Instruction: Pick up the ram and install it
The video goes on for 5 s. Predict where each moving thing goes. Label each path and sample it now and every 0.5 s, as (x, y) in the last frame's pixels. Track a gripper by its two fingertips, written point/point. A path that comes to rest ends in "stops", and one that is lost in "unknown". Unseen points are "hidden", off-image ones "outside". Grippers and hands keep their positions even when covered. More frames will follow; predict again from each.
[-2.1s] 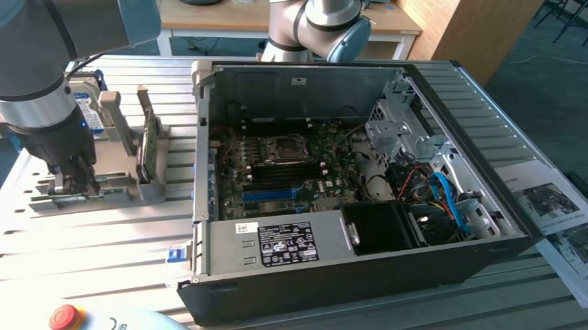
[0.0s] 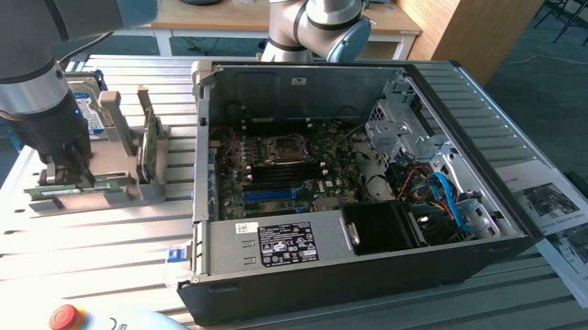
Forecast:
green RAM stick: (73, 190) (71, 187) (68, 184) (64, 179) (60, 173) (55, 167) (51, 161) (46, 156) (41, 150) (35, 143) (29, 136)
gripper: (88, 184)/(87, 185) (86, 182)/(86, 183) (84, 179)/(84, 180) (81, 175)/(81, 176) (78, 170)/(78, 171) (74, 164)/(73, 165) (69, 157)/(69, 158) (64, 151)/(64, 152) (60, 144)/(59, 145) (55, 138)/(55, 139) (50, 131)/(49, 132)

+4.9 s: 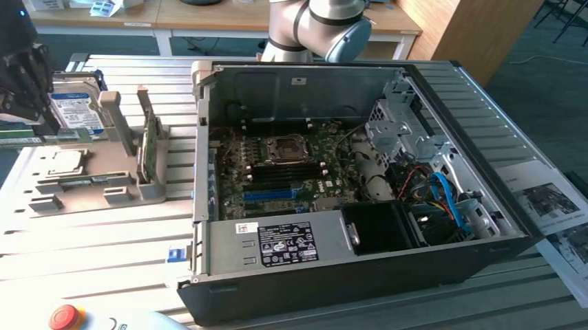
green RAM stick: (30, 138) (26, 132) (21, 126) (18, 122) (18, 121) (18, 120) (17, 119) (25, 119) (32, 120) (40, 120) (49, 120)
gripper: (51, 132)/(50, 133) (46, 126)/(46, 127) (42, 121)/(42, 122) (38, 116)/(38, 117) (37, 115)/(37, 116) (37, 115)/(37, 116) (40, 115)/(39, 116) (46, 115)/(46, 116) (53, 115)/(53, 116) (59, 115)/(59, 116) (66, 116)/(66, 117)

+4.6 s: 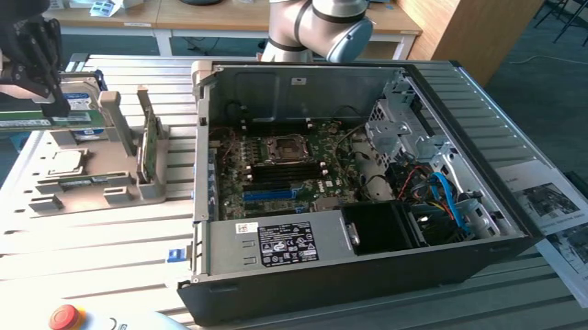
green RAM stick: (41, 120) (51, 120) (62, 121) (72, 121) (78, 121) (85, 121) (92, 122) (98, 122) (105, 122) (111, 122) (118, 122)
gripper: (61, 115)/(60, 116) (67, 116)/(67, 117) (87, 116)/(86, 117) (93, 116)/(93, 117) (100, 117)/(99, 117) (106, 117)/(105, 117) (112, 117)/(112, 118) (118, 117)/(118, 118) (124, 117)/(124, 118) (131, 117)/(130, 118) (137, 117)/(137, 118)

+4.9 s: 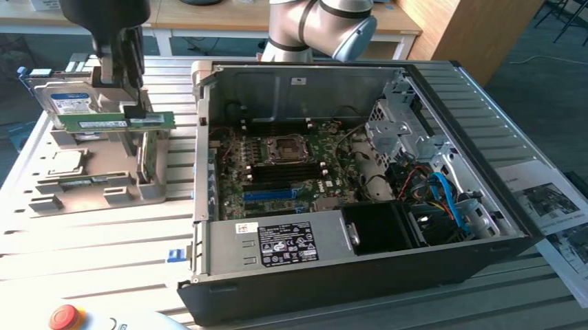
green RAM stick: (117, 122) (123, 122) (130, 122) (137, 122) (144, 122) (151, 122) (158, 123) (166, 123) (174, 123) (182, 123) (191, 123)
gripper: (136, 117)/(136, 118) (142, 117)/(142, 118) (149, 117)/(148, 118) (156, 117)/(155, 118) (162, 117)/(162, 118) (169, 117)/(169, 118) (176, 117)/(176, 118) (184, 117)/(184, 118) (192, 118)/(192, 119) (200, 118)/(200, 119) (208, 118)/(208, 119)

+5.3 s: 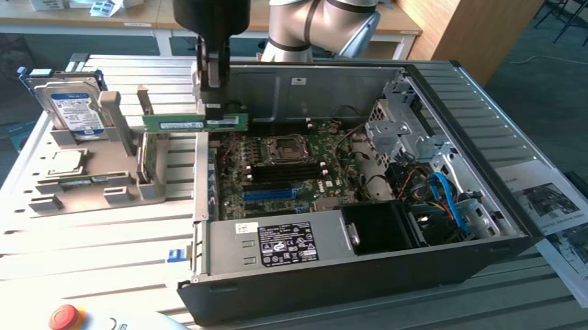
green RAM stick: (196, 123) (204, 123) (212, 124) (221, 124) (229, 124) (238, 124) (246, 124) (254, 124) (262, 124) (270, 125) (278, 125)
gripper: (213, 118)/(213, 119) (221, 118)/(221, 119) (229, 118)/(229, 119) (238, 119)/(238, 119) (246, 119)/(246, 120) (254, 119)/(255, 120) (262, 119)/(263, 120) (271, 119)/(271, 120) (279, 119)/(279, 120) (287, 119)/(287, 120) (294, 119)/(294, 120)

